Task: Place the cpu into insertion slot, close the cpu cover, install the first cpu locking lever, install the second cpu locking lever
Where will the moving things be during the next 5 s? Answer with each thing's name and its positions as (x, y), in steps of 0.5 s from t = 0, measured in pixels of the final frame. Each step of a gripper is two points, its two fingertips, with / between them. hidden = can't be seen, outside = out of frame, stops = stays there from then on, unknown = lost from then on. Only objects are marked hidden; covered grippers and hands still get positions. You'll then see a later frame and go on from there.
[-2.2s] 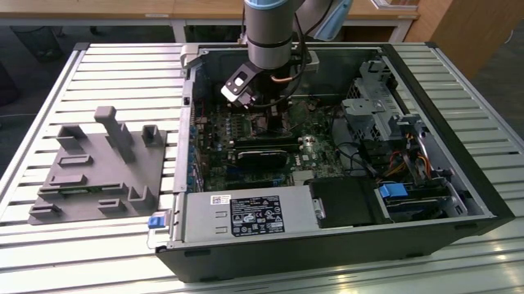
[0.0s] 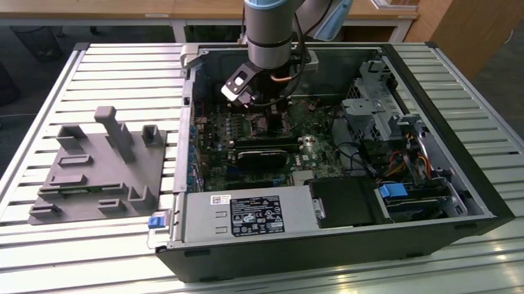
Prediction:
gripper: (272, 140)/(269, 121) (272, 139)/(269, 121) (272, 139)/(269, 121) (272, 138)/(269, 119) (272, 138)/(269, 119) (272, 135)/(270, 122) (272, 132)/(270, 125) (271, 128)/(271, 128) stops

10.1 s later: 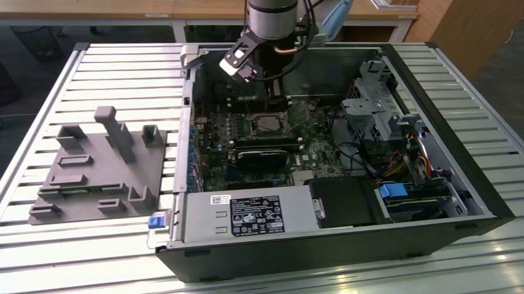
gripper: (272, 116)/(272, 116) (273, 111)/(273, 111) (273, 105)/(273, 105) (273, 103)/(273, 103) (273, 105)/(273, 104) (273, 106)/(273, 106) (275, 106)/(275, 106) (277, 106)/(277, 106) (279, 106)/(279, 106) stops

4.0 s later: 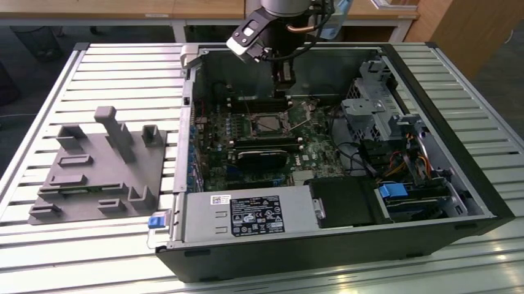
gripper: (279, 106)/(279, 106) (280, 106)/(280, 106) (282, 106)/(282, 106) (283, 106)/(283, 106) (283, 106)/(283, 106) (284, 106)/(284, 106) (286, 106)/(286, 105) stops

